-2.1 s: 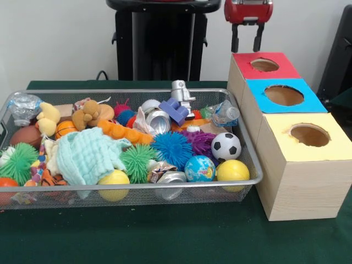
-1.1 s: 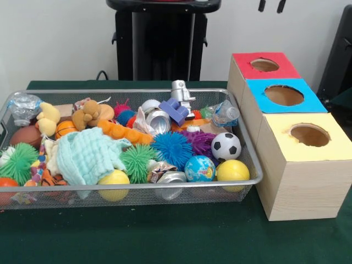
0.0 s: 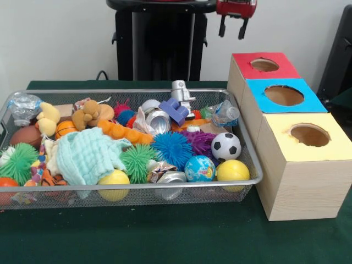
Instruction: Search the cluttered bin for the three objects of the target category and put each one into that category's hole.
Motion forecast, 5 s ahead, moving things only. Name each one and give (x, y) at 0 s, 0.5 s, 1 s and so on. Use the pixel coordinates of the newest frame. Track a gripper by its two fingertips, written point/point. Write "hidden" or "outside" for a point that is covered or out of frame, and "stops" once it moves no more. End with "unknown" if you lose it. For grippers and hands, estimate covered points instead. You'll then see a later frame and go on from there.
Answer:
purple building block: (174, 111) (174, 111) (174, 111) (174, 111) (174, 111) (174, 111) (174, 111) (174, 111) (174, 111) (176, 114) (178, 118)
gripper: (237, 38)/(223, 36) (231, 62)/(218, 62) (228, 81)/(215, 81) (220, 86)/(207, 87) (203, 80)/(189, 81) (190, 79)/(176, 81) (188, 86)/(174, 88) (183, 91)/(168, 93) (187, 98)/(171, 100) (189, 94)/(174, 96) (199, 78)/(182, 81)

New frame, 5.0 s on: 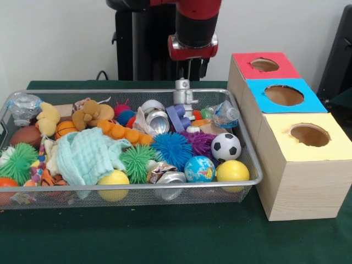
gripper: (199, 78)/(182, 81) (211, 69)/(193, 71) (207, 92)/(189, 96) (181, 115)/(164, 120) (151, 107)/(132, 112) (128, 81)/(108, 84) (138, 87)/(119, 91) (147, 101)/(130, 106) (131, 100)/(114, 104) (109, 89)/(89, 91) (103, 90)/(83, 91)

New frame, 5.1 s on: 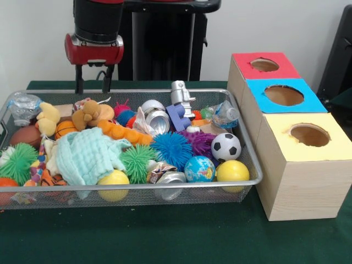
brown plush monkey: (86, 114) (86, 114) (85, 114) (78, 110) (74, 107) (73, 106) (82, 109) stops
crumpled red and white wrapper: (84, 106) (84, 106) (84, 106) (84, 107) (85, 107) (86, 106) (94, 107) stops
gripper: (101, 94)/(82, 95) (100, 109)/(83, 111) (101, 113)/(84, 116) (89, 110)/(71, 112) (73, 100)/(54, 101) (79, 102)/(60, 103) (93, 107)/(76, 109) (94, 108)/(77, 110) (92, 109)/(75, 110) stops

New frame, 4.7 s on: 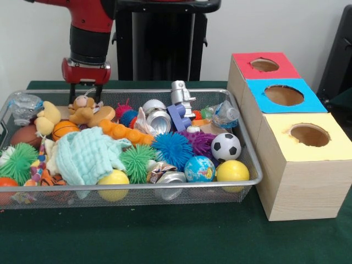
brown plush monkey: (81, 111) (81, 111) (81, 111) (81, 111) (84, 115) (88, 117) (101, 116) (103, 109) (87, 114) stops
crumpled red and white wrapper: (95, 109) (94, 110) (94, 110) (94, 110) (98, 115) (105, 118) (122, 117) (126, 111) (110, 106) stops
tan round disc: (101, 117) (101, 117) (101, 118) (101, 118) (106, 121) (108, 123) hidden hidden (108, 122) stops
pink spiky ball: (124, 111) (124, 111) (124, 111) (124, 111) (125, 112) (127, 112) (133, 111) (135, 110) (128, 110) stops
white dimpled ball: (154, 111) (154, 111) (154, 111) (154, 110) (156, 109) (157, 109) (159, 108) stops
gripper: (91, 110)/(74, 111) (90, 112)/(73, 111) (90, 112)/(73, 112) (90, 112)/(73, 111) (96, 120)/(96, 120) (98, 124)/(98, 124) (120, 125)/(120, 125) (133, 108)/(133, 108) (148, 88)/(148, 88) (155, 84)/(155, 84) (151, 92)/(151, 92)

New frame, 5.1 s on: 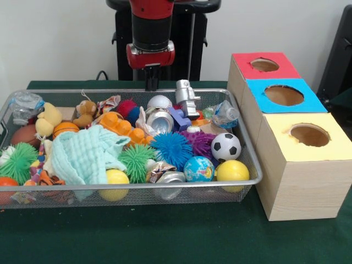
gripper: (151, 92)/(151, 92) (138, 94)/(138, 94) (124, 88)/(124, 88) (135, 87)/(118, 91) (139, 92)/(122, 95) (131, 102)/(113, 105) (118, 118)/(99, 121) (113, 122)/(94, 126) (111, 109)/(93, 112) (103, 99)/(86, 102) (115, 116)/(98, 120)

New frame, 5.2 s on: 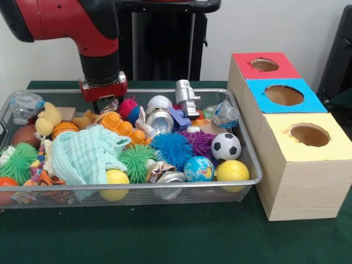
gripper: (118, 119)/(101, 123) (113, 119)/(113, 119) (116, 114)/(116, 114) (128, 93)/(128, 93) (132, 81)/(132, 81) (135, 92)/(135, 92) (127, 107)/(127, 107) (109, 107)/(109, 107) (112, 109)/(99, 111) (116, 112)/(97, 116) (120, 119)/(101, 123)

